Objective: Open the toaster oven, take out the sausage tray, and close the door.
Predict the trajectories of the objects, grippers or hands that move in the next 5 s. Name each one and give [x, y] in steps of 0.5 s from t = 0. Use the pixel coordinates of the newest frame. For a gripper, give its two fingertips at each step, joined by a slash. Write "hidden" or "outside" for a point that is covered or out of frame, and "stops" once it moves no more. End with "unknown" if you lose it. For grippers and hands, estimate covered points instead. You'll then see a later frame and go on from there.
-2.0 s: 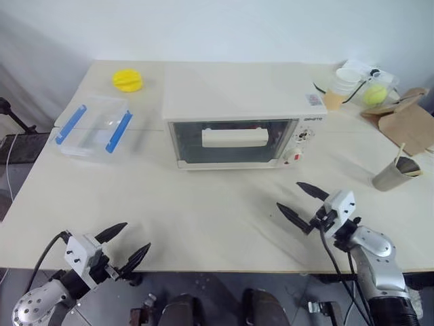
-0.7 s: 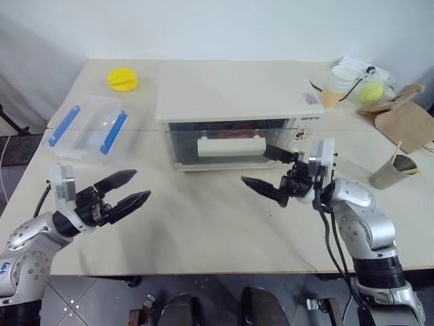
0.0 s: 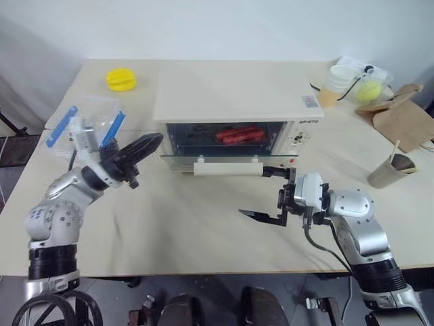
glass oven door with white handle: [227, 164] [235, 176] [222, 195] [221, 196] [218, 197] [216, 197] [215, 198] [214, 198] [214, 197] [213, 196] [210, 194]
ribbed metal baking tray: [225, 134] [234, 134] [226, 133] [224, 133] [220, 134] [217, 134] [216, 133] [215, 133] [215, 133] [214, 133] [211, 145]
red sausage: [237, 131] [245, 132] [238, 131] [236, 131] [232, 131] [229, 131] [228, 130] [227, 128] [226, 128] [226, 129] [224, 147]
red sausage: [243, 137] [252, 137] [245, 137] [243, 137] [239, 137] [236, 136] [235, 135] [234, 134] [233, 134] [233, 136] [233, 152]
left gripper: [161, 133]/[163, 137] [182, 153]/[184, 158] [198, 194]/[199, 197] [185, 187]/[193, 204] [170, 186]/[186, 207] [157, 186]/[176, 207] [149, 178]/[171, 199] [153, 173]/[175, 196] [157, 161]/[177, 185] [158, 136]/[176, 160] [163, 130]/[180, 153]
right gripper: [254, 170]/[238, 210] [277, 183]/[264, 219] [330, 162]/[306, 196] [252, 143]/[231, 177] [236, 131]/[226, 161] [230, 130]/[223, 153] [229, 138]/[223, 151] [226, 139]/[224, 146] [225, 140]/[224, 144] [225, 143]/[224, 147] [222, 162]/[223, 165]

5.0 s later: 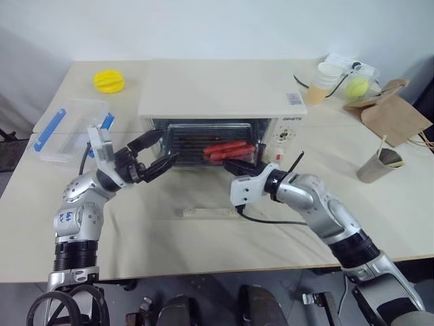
glass oven door with white handle: [210, 194] [215, 193] [215, 193] [214, 193] [214, 193] [214, 193] [212, 193] [214, 193] [215, 188] [217, 165] [221, 142]
ribbed metal baking tray: [211, 145] [223, 171] [228, 179] [223, 178] [217, 180] [202, 186] [147, 210] [104, 219] [85, 208] [94, 206] [128, 210]
red sausage: [224, 147] [239, 171] [244, 178] [239, 177] [234, 178] [221, 182] [173, 202] [127, 203] [92, 189] [83, 182] [124, 181]
red sausage: [233, 152] [248, 178] [255, 185] [249, 182] [245, 183] [234, 188] [186, 202] [140, 199] [112, 186] [123, 185] [158, 197]
left gripper: [163, 130]/[180, 153] [167, 146]/[178, 169] [159, 171]/[164, 191] [182, 177]/[181, 181] [196, 180]/[194, 184] [183, 192]/[180, 196] [134, 218]/[132, 223] [96, 234]/[97, 239] [83, 224]/[84, 229] [91, 221]/[91, 225] [120, 222]/[119, 226]
right gripper: [222, 162]/[223, 165] [238, 189]/[240, 193] [246, 196]/[248, 200] [241, 194]/[243, 198] [238, 193]/[241, 200] [246, 190]/[246, 208] [280, 195]/[276, 213] [286, 202]/[285, 208] [265, 202]/[265, 204] [269, 171]/[269, 174] [282, 163]/[281, 174]

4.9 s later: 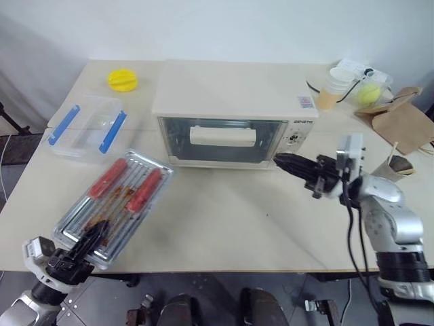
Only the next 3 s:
glass oven door with white handle: [221, 142] [221, 142] [232, 142] [243, 143] [247, 143] [226, 141] [231, 143]
ribbed metal baking tray: [115, 207] [182, 221] [209, 219] [236, 218] [242, 220] [231, 217] [233, 219]
red sausage: [108, 178] [190, 194] [220, 214] [251, 234] [256, 232] [242, 228] [246, 230]
red sausage: [144, 190] [212, 223] [237, 233] [261, 243] [265, 242] [252, 238] [256, 240]
left gripper: [108, 220]/[108, 225] [165, 228]/[162, 232] [190, 222]/[187, 225] [216, 216]/[212, 219] [227, 214]/[220, 216] [171, 204]/[176, 226] [111, 190]/[119, 219]
right gripper: [274, 156]/[274, 160] [316, 192]/[307, 230] [324, 199]/[313, 237] [332, 206]/[319, 244] [337, 211]/[324, 250] [344, 218]/[334, 256] [330, 205]/[327, 247]

